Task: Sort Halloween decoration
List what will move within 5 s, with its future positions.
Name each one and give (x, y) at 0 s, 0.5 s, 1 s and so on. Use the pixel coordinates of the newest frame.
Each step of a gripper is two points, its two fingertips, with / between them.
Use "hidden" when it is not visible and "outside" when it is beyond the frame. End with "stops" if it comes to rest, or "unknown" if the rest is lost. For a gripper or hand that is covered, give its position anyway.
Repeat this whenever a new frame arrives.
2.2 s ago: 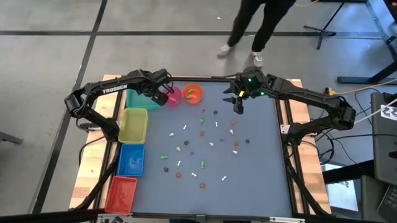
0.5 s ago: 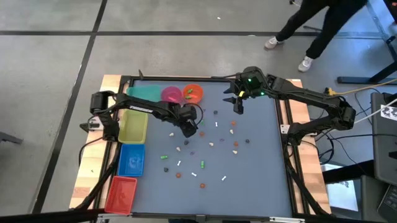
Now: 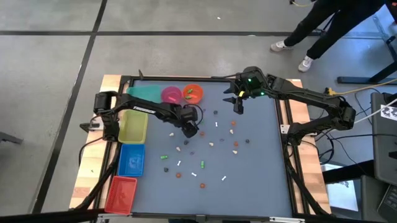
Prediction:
robot's left gripper: (185, 122)/(189, 127) (184, 123)/(188, 128) (185, 124)/(188, 128) (185, 126)/(187, 128) (185, 126)/(187, 128) (185, 126)/(187, 128) (186, 127)/(186, 127) (186, 125)/(186, 125) (172, 122)/(172, 122) (147, 126)/(147, 126) (137, 130)/(137, 130)

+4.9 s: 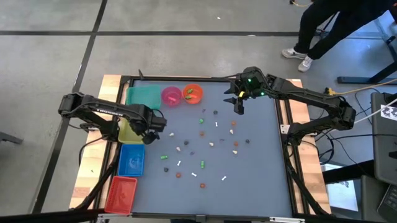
robot's left gripper: (138, 129)/(138, 130) (136, 126)/(139, 129) (139, 125)/(143, 129) (174, 124)/(178, 128) (184, 130)/(186, 135) (187, 139)/(189, 144) (185, 141)/(187, 146) (187, 140)/(189, 145) (187, 141)/(188, 144) (187, 141)/(188, 143) (187, 138)/(188, 140)

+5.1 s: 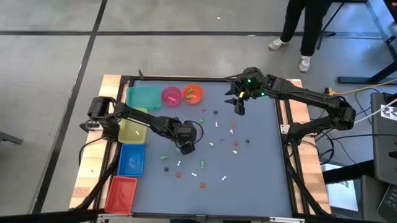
blue tray: (131, 160) (131, 160) (131, 160) (131, 160) (131, 160) (131, 160) (131, 160) (130, 157) (131, 154) (131, 153) (129, 150)
yellow tray: (133, 126) (133, 126) (133, 126) (133, 126) (133, 126) (133, 126) (133, 126) (134, 123) (136, 117) (138, 113) (138, 113)
teal tray: (144, 97) (144, 97) (144, 97) (144, 97) (144, 97) (144, 97) (144, 97) (144, 96) (145, 92) stops
robot's left gripper: (186, 136)/(187, 138) (178, 137)/(178, 139) (167, 144)/(169, 150) (157, 144)/(159, 151) (148, 153)/(151, 159) (142, 154)/(146, 160) (141, 154)/(146, 159) (140, 154)/(143, 158) (140, 157)/(140, 157) (139, 159)/(139, 159) (139, 152)/(139, 152)

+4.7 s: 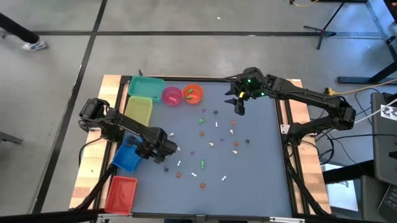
blue tray: (130, 154) (130, 149) (134, 145) (142, 145) (134, 153) stops
robot's left gripper: (139, 156)/(139, 156) (139, 150)/(139, 150) (146, 146)/(146, 146) (156, 145)/(156, 145) (143, 155)/(143, 155) (145, 152)/(145, 152) (145, 152)/(145, 152) (144, 152)/(145, 153) (143, 151)/(147, 153) (162, 147)/(166, 149) (168, 135)/(171, 139)

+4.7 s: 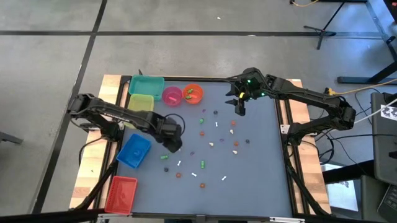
robot's left gripper: (167, 140)/(170, 143) (167, 133)/(171, 137) (163, 134)/(167, 138) (163, 136)/(166, 142) (164, 135)/(166, 141) (160, 136)/(162, 142) stops

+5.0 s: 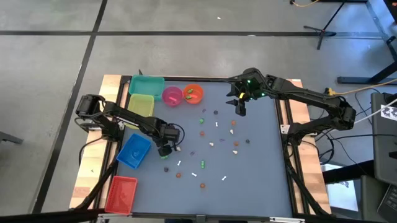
robot's left gripper: (162, 139)/(162, 141) (165, 138)/(166, 141) (175, 133)/(176, 136) (184, 113)/(185, 115) (183, 104)/(184, 107) (174, 111)/(175, 114) (161, 120)/(162, 123) (156, 123)/(158, 126) (152, 134)/(153, 137) (129, 142)/(130, 144) (127, 144)/(128, 147)
robot's right gripper: (226, 103)/(227, 96) (226, 103)/(227, 96) (226, 103)/(227, 96) (226, 96)/(227, 90) (226, 90)/(227, 83) (225, 90)/(226, 83) (221, 87)/(222, 80) (221, 87)/(222, 80) (223, 88)/(226, 82) stops

